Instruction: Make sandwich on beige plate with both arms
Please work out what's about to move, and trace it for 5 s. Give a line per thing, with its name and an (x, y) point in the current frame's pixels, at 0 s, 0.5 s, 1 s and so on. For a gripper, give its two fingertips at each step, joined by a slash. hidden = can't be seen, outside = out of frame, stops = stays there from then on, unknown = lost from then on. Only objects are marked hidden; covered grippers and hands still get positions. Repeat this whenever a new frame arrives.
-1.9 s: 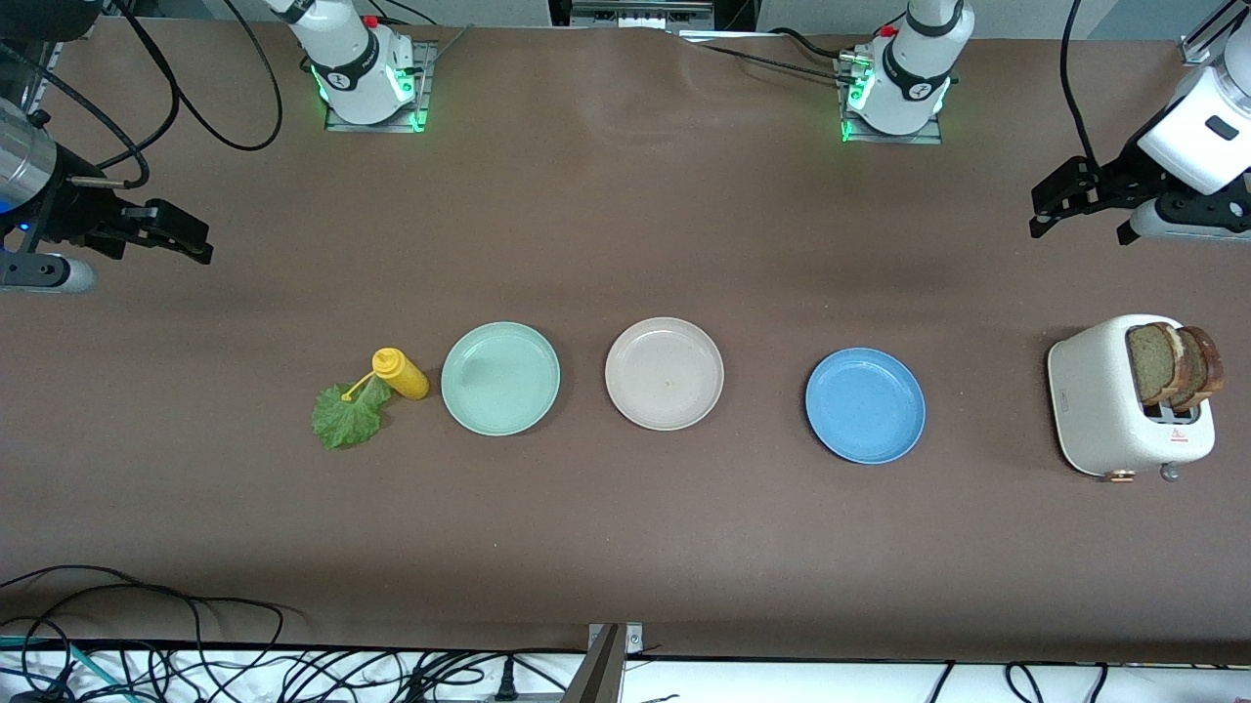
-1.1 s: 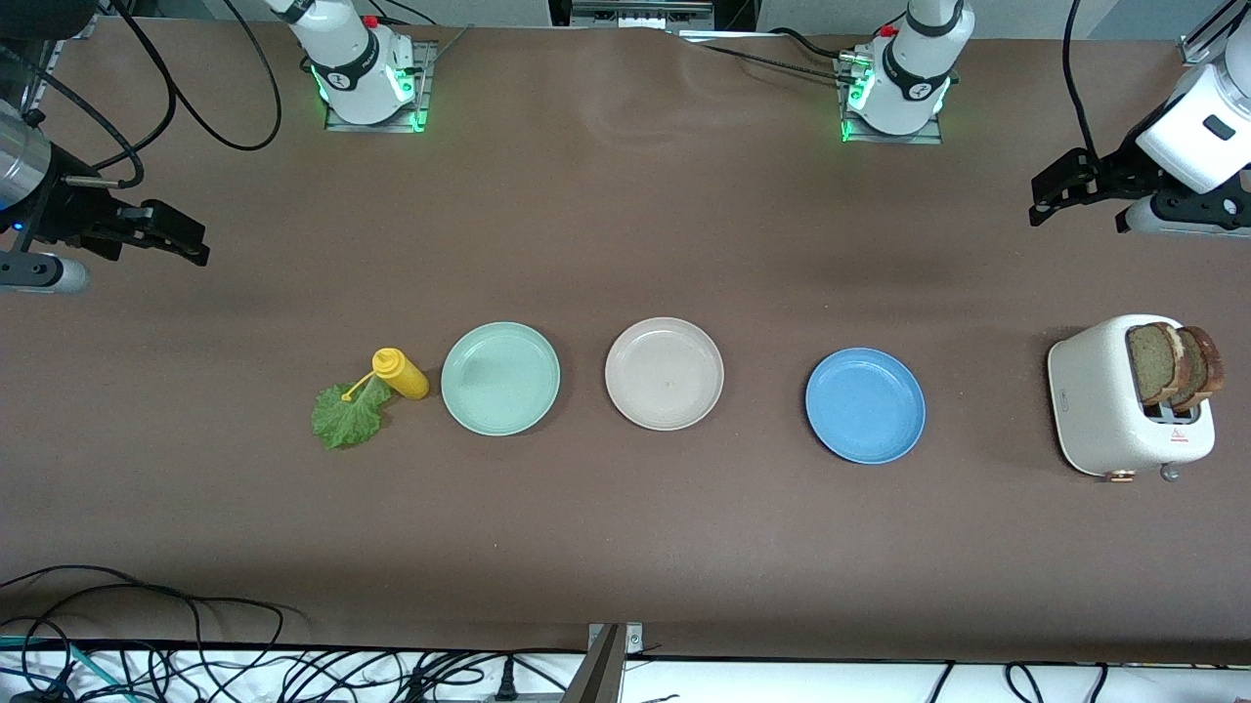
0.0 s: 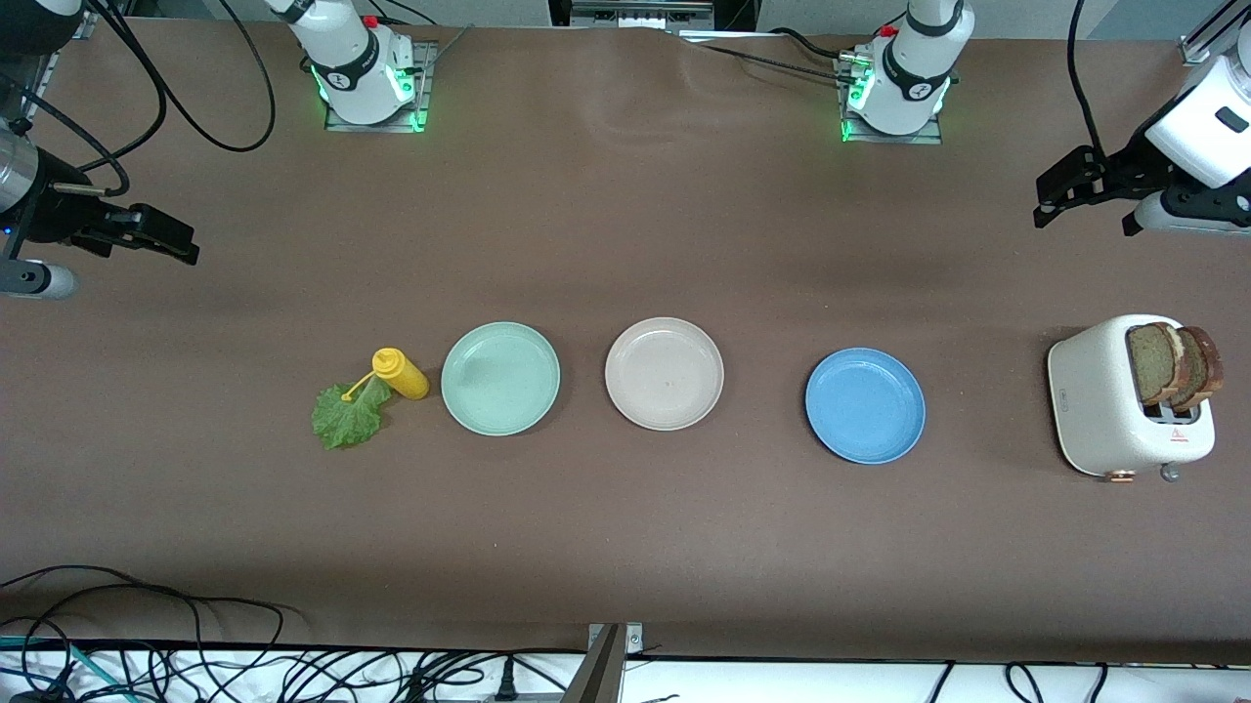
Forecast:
robot's left gripper: (1039, 220)/(1121, 228) (1040, 221)/(1122, 228) (1040, 222)/(1122, 230) (1039, 223)/(1120, 231) (1038, 223)/(1120, 232) (1038, 224)/(1119, 232) (1035, 225)/(1116, 234) (1029, 228)/(1109, 237) (1027, 228)/(1108, 237) (1021, 233)/(1100, 242) (1007, 259)/(1081, 266)
robot's right gripper: (112, 250)/(191, 257) (114, 252)/(193, 260) (115, 253)/(193, 260) (117, 252)/(195, 260) (123, 253)/(200, 261) (123, 253)/(200, 260) (132, 259)/(206, 267) (175, 284)/(237, 305) (211, 319)/(254, 348) (235, 344)/(271, 375) (278, 359)/(311, 394)

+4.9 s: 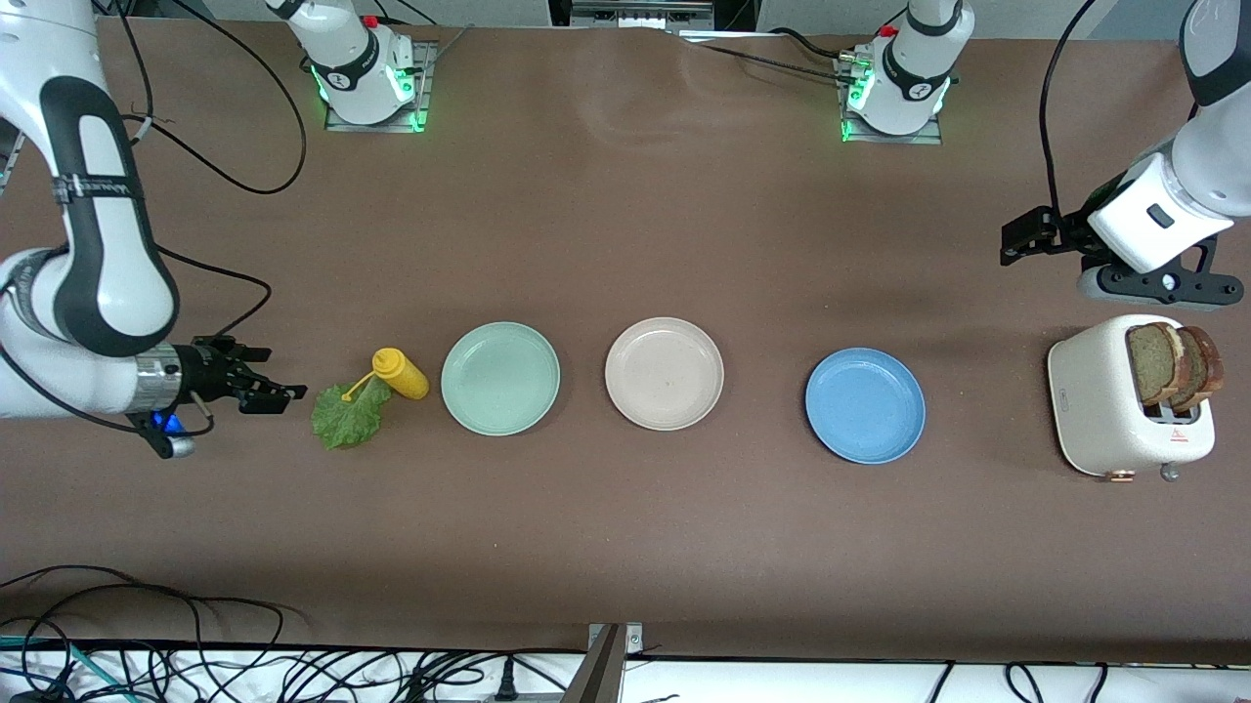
green lettuce leaf: (350, 414) (350, 414) (350, 414) (350, 414) (350, 414) (334, 416) (317, 418) (297, 416) (270, 386) (248, 357) (257, 344)
bread slice: (1159, 363) (1159, 363) (1159, 363) (1159, 363) (1159, 363) (1159, 363) (1159, 363) (1158, 363) (1147, 362) (1059, 366) (841, 369)
robot's left gripper: (1006, 257)/(1080, 265) (1057, 270)/(1134, 273) (1151, 305)/(1233, 306) (1191, 349)/outside (1170, 354)/(1237, 363) (1140, 350)/(1200, 358) (1135, 348)/(1180, 353) (1166, 350)/(1175, 351) (1212, 338)/(1219, 339) (1095, 339)/(1102, 341) (847, 348)/(852, 352)
robot's right gripper: (268, 356)/(302, 391) (305, 365)/(337, 401) (327, 368)/(359, 403) (340, 370)/(370, 406) (349, 374)/(376, 407) (361, 388)/(371, 400) (341, 395)/(343, 397) (312, 391)/(314, 393) (271, 366)/(274, 368) (255, 325)/(258, 327) (282, 312)/(285, 313)

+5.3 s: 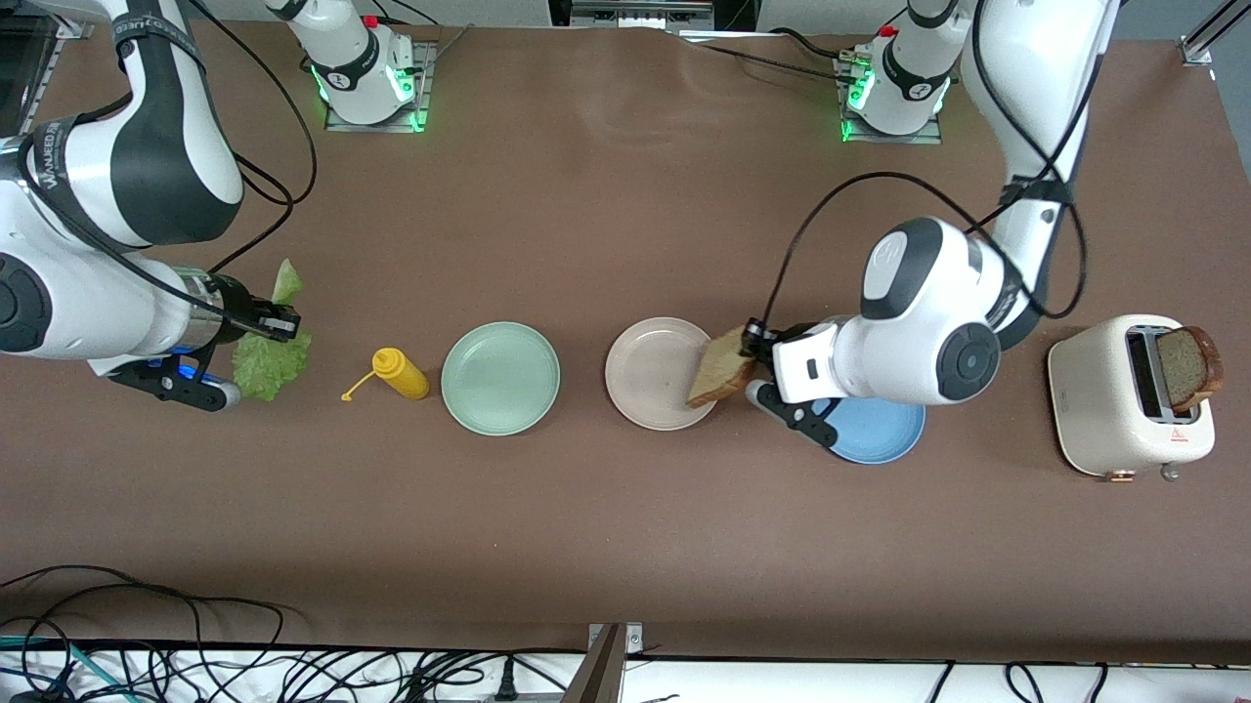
green lettuce leaf: (272, 342) (282, 340) (323, 334) (378, 330) (419, 337) (476, 346) (547, 359) (611, 370) (643, 379) (660, 388) (665, 396)
bread slice: (721, 367) (662, 366) (651, 374) (673, 388) (681, 391) stops
robot's left gripper: (748, 348)/(752, 351) (676, 356)/(679, 358) (673, 364)/(676, 366) (697, 379)/(700, 381) (705, 376)/(727, 389) (730, 384)/(762, 408) (848, 422)/(888, 446) (914, 419)/(967, 442) (911, 415)/(977, 434) (945, 390)/(1021, 402) (1002, 373)/(1080, 378)
robot's right gripper: (282, 312)/(286, 313) (287, 311)/(291, 312) (328, 306)/(332, 307) (392, 305)/(395, 306) (422, 308)/(426, 309) (486, 320)/(490, 322) (566, 337)/(570, 339) (633, 352)/(636, 354) (666, 364)/(668, 365) (676, 372)/(682, 375) (652, 359)/(686, 381)

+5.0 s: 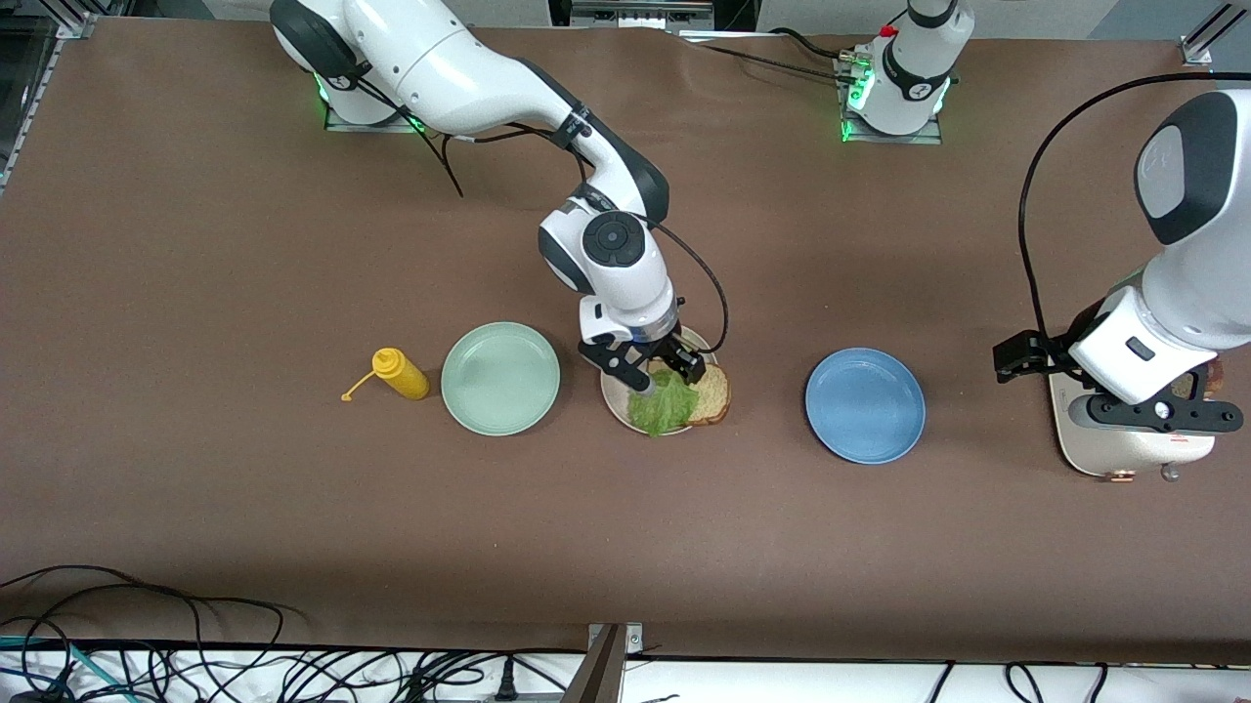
robot's left gripper: (1002, 373)/(1079, 378) (1028, 354)/(1108, 358) (1096, 280)/(1181, 282) (1087, 268)/(1167, 275) (1051, 266)/(1128, 274) (987, 259)/(1061, 266) (1000, 261)/(1074, 267) (1001, 263)/(1075, 269) (998, 267)/(1071, 273) (983, 265)/(1057, 273) (964, 265)/(1036, 276)
robot's right gripper: (652, 359)/(686, 380) (587, 350)/(632, 385) (464, 337)/(521, 368) (378, 336)/(439, 355) (288, 347)/(349, 343) (288, 345)/(347, 329) (291, 369)/(346, 336) (317, 375)/(360, 332) (337, 372)/(369, 324) (356, 372)/(381, 324) (364, 382)/(386, 334)

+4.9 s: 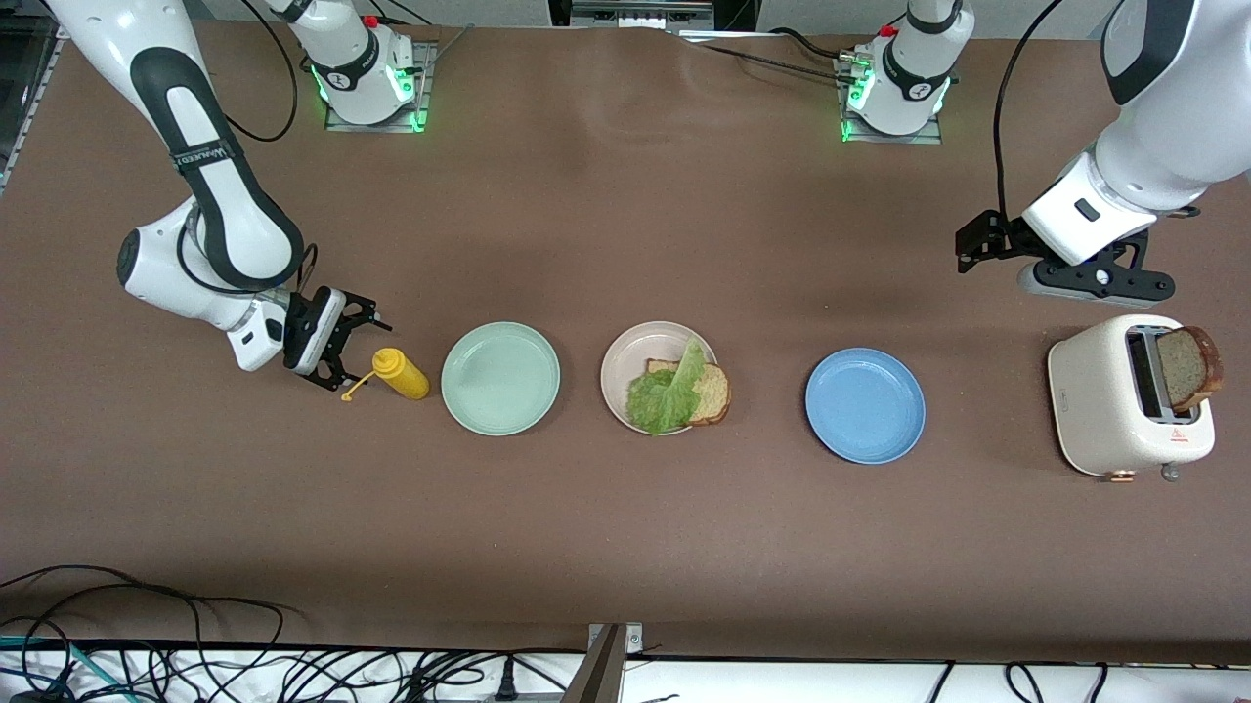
yellow mustard bottle: (399, 373) (399, 373) (399, 373) (399, 373) (400, 373) (407, 375) (410, 373) (417, 369) (475, 348) (528, 335) (558, 331)
robot's right gripper: (363, 380)/(385, 331) (376, 390)/(396, 341) (385, 393)/(403, 344) (390, 395)/(408, 346) (399, 393)/(415, 348) (414, 386)/(420, 369) (404, 390)/(408, 378) (408, 373)/(414, 363) (448, 347)/(456, 337) (518, 331)/(526, 323) (557, 334)/(565, 327)

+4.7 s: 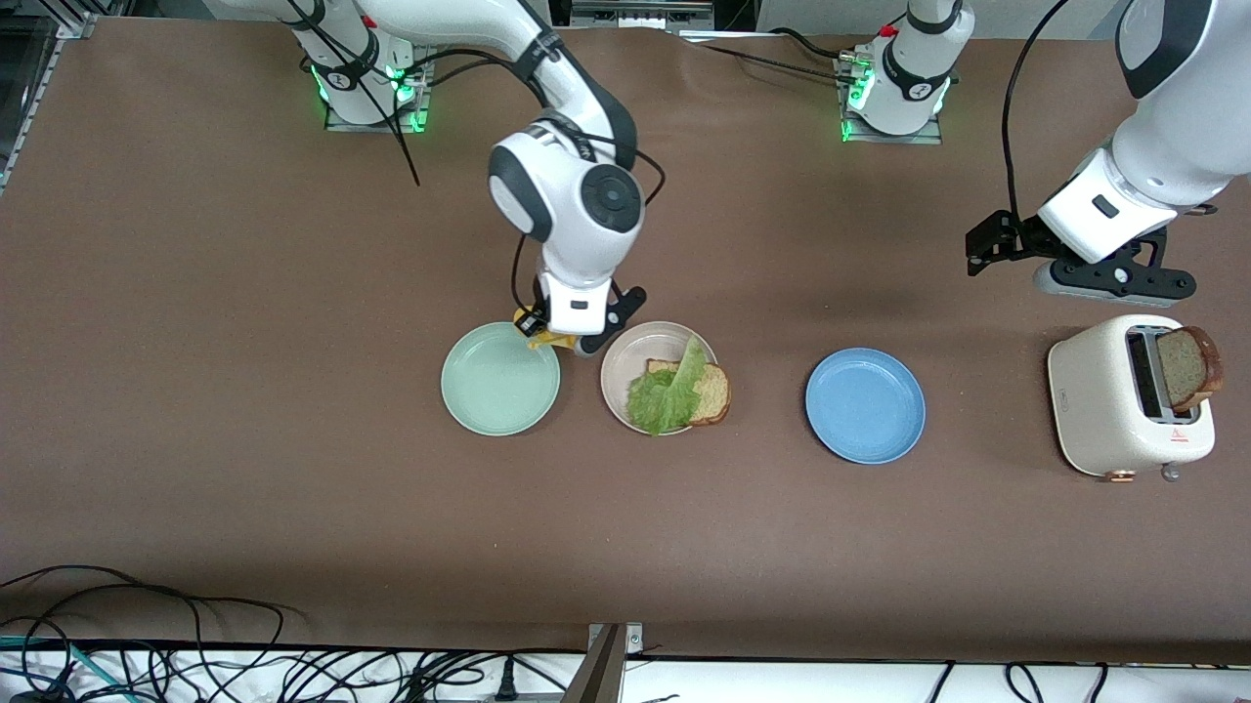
yellow mustard bottle: (549, 330) (565, 333) (568, 332) (560, 332) (551, 337) (540, 344) hidden (379, 386) (376, 383) (396, 390) (399, 395)
robot's left gripper: (973, 268)/(1047, 278) (974, 268)/(1048, 278) (975, 269)/(1049, 278) (980, 270)/(1055, 278) (992, 267)/(1068, 275) (1024, 266)/(1101, 270) (1080, 270)/(1156, 267) (1135, 299)/(1200, 285) (1178, 327)/(1248, 326) (1170, 367)/(1236, 366) (1174, 367)/(1213, 365)
robot's right gripper: (536, 328)/(544, 321) (561, 338)/(568, 331) (557, 332)/(563, 325) (550, 332)/(556, 324) (545, 335)/(550, 326) (504, 354)/(512, 345) (418, 362)/(427, 352) (369, 383)/(376, 372) (377, 384)/(383, 373) (396, 393)/(401, 382) (399, 395)/(403, 385)

